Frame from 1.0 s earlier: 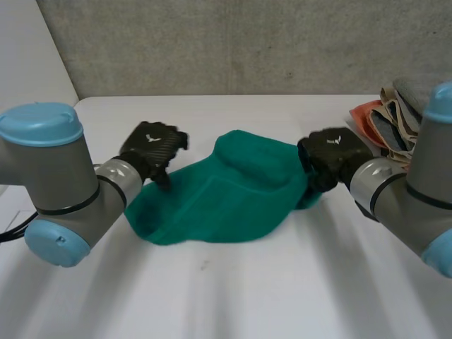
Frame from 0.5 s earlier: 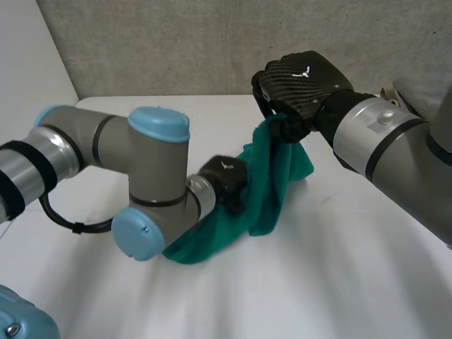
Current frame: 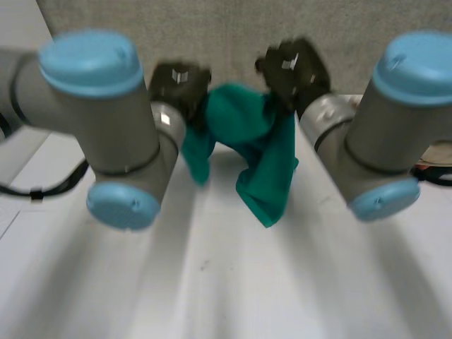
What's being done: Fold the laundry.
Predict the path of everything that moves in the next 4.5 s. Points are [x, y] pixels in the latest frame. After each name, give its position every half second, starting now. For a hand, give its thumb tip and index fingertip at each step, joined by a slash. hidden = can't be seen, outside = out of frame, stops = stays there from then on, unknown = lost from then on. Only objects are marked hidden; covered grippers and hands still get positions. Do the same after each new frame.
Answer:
green towel: [244, 141] [230, 195] [230, 195] [247, 136] [236, 140] [229, 119] [233, 185] [234, 185] [219, 182] [198, 183]
left robot hand: [200, 129]/[208, 102] [178, 211]/[198, 152] [182, 230]/[208, 202] [165, 97]/[168, 73] [166, 110]/[171, 93] [156, 126]/[164, 105] [150, 215]/[174, 168] [160, 215]/[181, 191] [144, 166]/[156, 161] [129, 117]/[138, 124]
right robot hand: [271, 114]/[270, 97] [273, 213]/[261, 148] [296, 227]/[289, 193] [355, 116]/[346, 96] [322, 121]/[311, 104] [308, 129]/[297, 112] [302, 224]/[286, 205] [302, 228]/[287, 208] [297, 221]/[283, 189] [290, 211]/[278, 160]

